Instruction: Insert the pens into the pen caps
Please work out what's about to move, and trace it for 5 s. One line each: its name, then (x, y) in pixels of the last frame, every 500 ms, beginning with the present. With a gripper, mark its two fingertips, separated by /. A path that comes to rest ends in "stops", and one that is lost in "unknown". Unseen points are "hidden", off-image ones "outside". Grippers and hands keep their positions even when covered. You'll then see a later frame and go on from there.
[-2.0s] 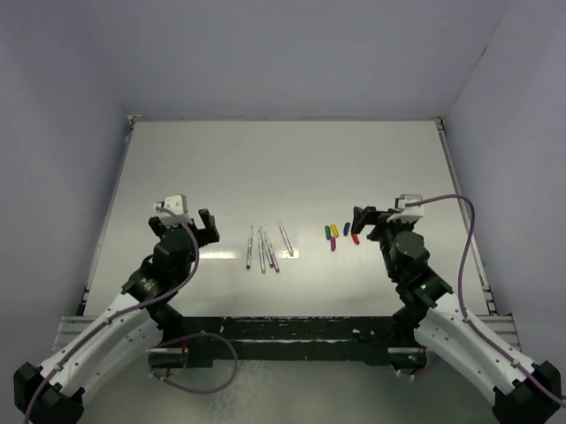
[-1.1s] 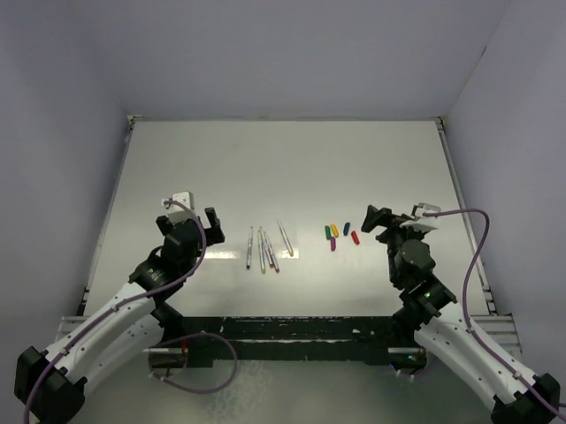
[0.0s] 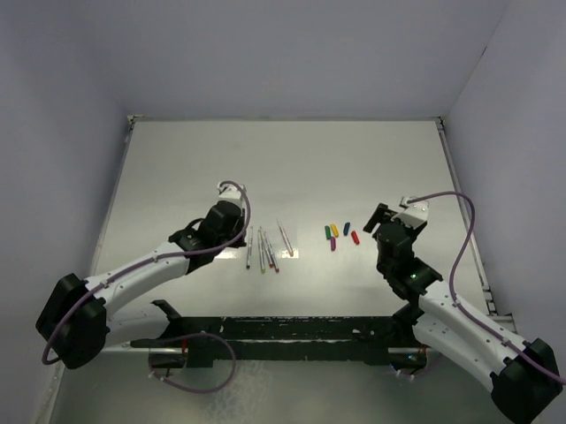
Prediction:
robot's left gripper: (241, 231)/(245, 232) (241, 235)/(252, 237) (241, 246)/(253, 247) (242, 249)/(253, 251) (242, 249)/(254, 252) (244, 249)/(255, 251) (245, 251)/(255, 252) (248, 252)/(253, 252) (251, 253)/(251, 253) (240, 252)/(240, 252) (251, 239)/(251, 239)
robot's right gripper: (377, 211)/(401, 220) (372, 215)/(398, 224) (370, 215)/(396, 224) (369, 215)/(395, 224) (368, 215)/(394, 224) (368, 215)/(394, 224) (369, 215)/(395, 225) (370, 217)/(396, 226) (371, 218)/(396, 227) (369, 217)/(390, 224) (359, 223)/(364, 224)

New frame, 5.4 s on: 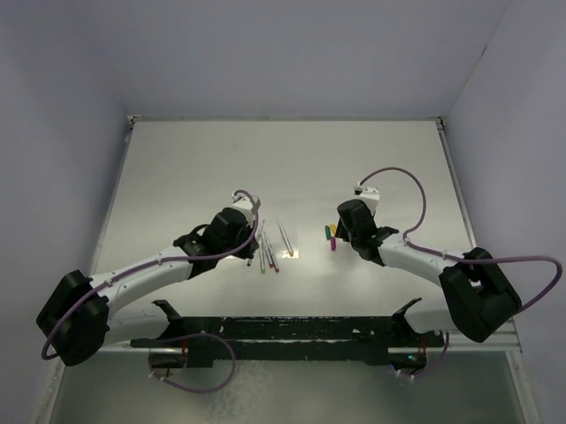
robot's right gripper: (342, 226)/(354, 228) (340, 221)/(350, 222) (342, 221)/(352, 223) (343, 222)/(353, 224) (343, 222)/(352, 224) (341, 223)/(349, 225) (340, 224)/(347, 226) (340, 224)/(344, 225) stops

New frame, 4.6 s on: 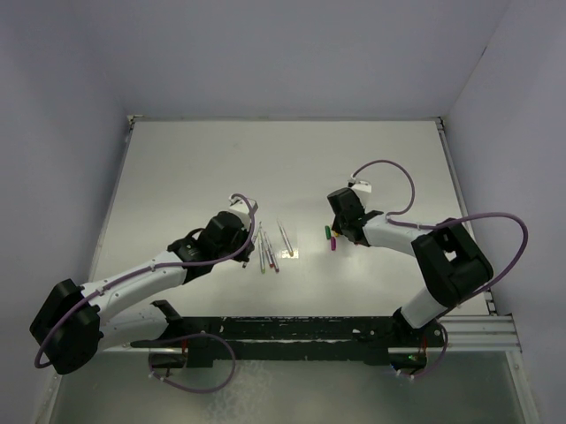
white pen with dark blue end: (253, 244) (253, 244) (253, 244) (267, 235) (286, 226) (298, 218) (298, 218) (299, 216) (296, 214) (293, 213) (289, 212)
blue pen cap: hidden hidden hidden hidden hidden (310, 181) (309, 181) (306, 184) (301, 187) (297, 190) (292, 190)
robot's left gripper: (253, 247)/(253, 247) (253, 247)/(253, 247) (253, 246)/(253, 246) (266, 236)/(266, 236) (291, 226)/(291, 226) (298, 221)/(298, 221) (298, 222)/(298, 222) (299, 221)/(299, 221) (298, 218)/(298, 218) (293, 212)/(293, 212) (290, 213)/(290, 213)
robot's right gripper: (338, 225)/(343, 226) (337, 226)/(341, 227) (339, 226)/(339, 226) (335, 196)/(335, 196) (321, 187)/(321, 187) (312, 176)/(312, 176) (311, 175)/(311, 175) (308, 178)/(308, 178) (303, 182)/(303, 182) (299, 186)/(299, 186) (293, 188)/(293, 188)

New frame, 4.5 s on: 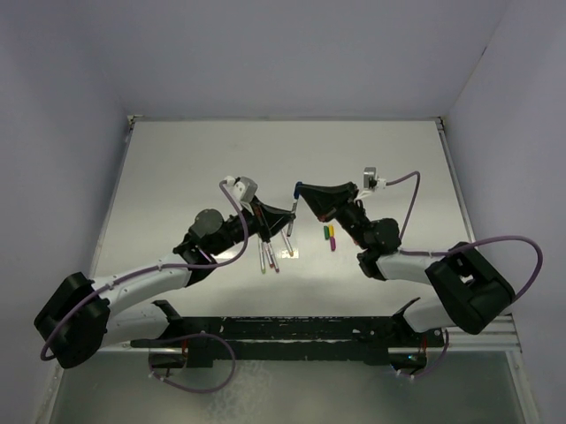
white pen with dark blue end: (293, 213) (289, 212) (286, 211) (284, 211) (272, 210) (253, 208) (242, 205) (245, 201) stops
blue pen cap: (297, 190) (293, 190) (288, 190) (285, 190) (272, 189) (253, 188) (242, 187) (247, 185) stops
robot's left gripper: (294, 213)/(294, 213) (291, 213)/(291, 213) (287, 209)/(287, 209) (284, 209)/(284, 209) (279, 209)/(279, 209) (250, 211)/(250, 211) (245, 206)/(245, 206) (246, 200)/(247, 200) (243, 200)/(249, 200) (246, 214)/(255, 215) (255, 249)/(265, 251)
robot's right gripper: (299, 186)/(299, 186) (293, 188)/(293, 188) (288, 187)/(288, 187) (284, 188)/(284, 188) (278, 189)/(283, 186) (306, 177)/(316, 173) (315, 200)/(324, 198) (319, 207)/(329, 205) (319, 207)/(329, 205) (325, 208)/(334, 207) (332, 214)/(340, 214)

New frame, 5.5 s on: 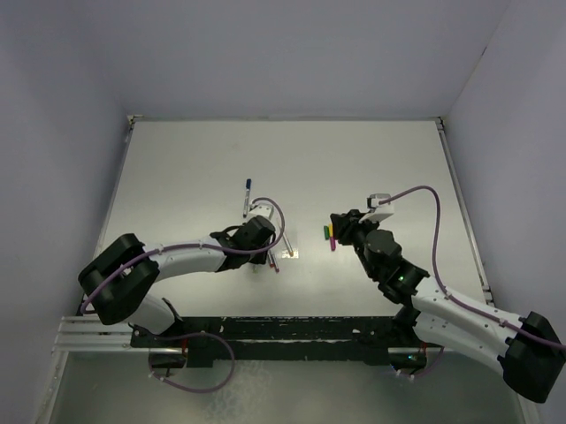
white pen with green end: (259, 251) (256, 251) (255, 250) (250, 251) (260, 245) (268, 245) stops
robot's left gripper: (255, 251)/(264, 253) (249, 252)/(254, 253) (252, 252)/(252, 252) (248, 251)/(248, 251) (260, 245)/(260, 245) (268, 247)/(268, 247) stops
robot's right gripper: (332, 214)/(341, 214) (332, 215)/(341, 215) (334, 217)/(343, 217) (330, 220)/(338, 220) (329, 226)/(335, 226) (321, 224)/(326, 224) (320, 221)/(325, 221) (322, 221)/(326, 221) (324, 224)/(328, 225) (324, 227)/(332, 227) (325, 233)/(326, 234)

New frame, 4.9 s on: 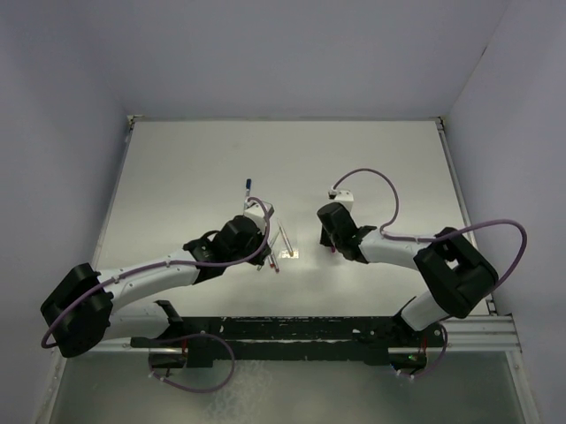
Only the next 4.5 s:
white pen with green end: (270, 248) (269, 248) (268, 248) (272, 245) (280, 238) (287, 230) (289, 225) (289, 223) stops
robot's left gripper: (270, 250)/(270, 250) (269, 250)/(269, 250) (268, 249)/(268, 249) (269, 246)/(269, 246) (281, 241)/(281, 241) (288, 230)/(288, 230) (289, 227)/(289, 227) (289, 225)/(289, 225) stops
robot's right gripper: (324, 233)/(327, 233) (324, 233)/(324, 233) (315, 225)/(315, 225) (309, 203)/(309, 203) (309, 185)/(309, 185) (310, 184)/(310, 184) (306, 179)/(306, 179) (302, 182)/(302, 182) (299, 185)/(299, 185) (298, 185)/(298, 185)

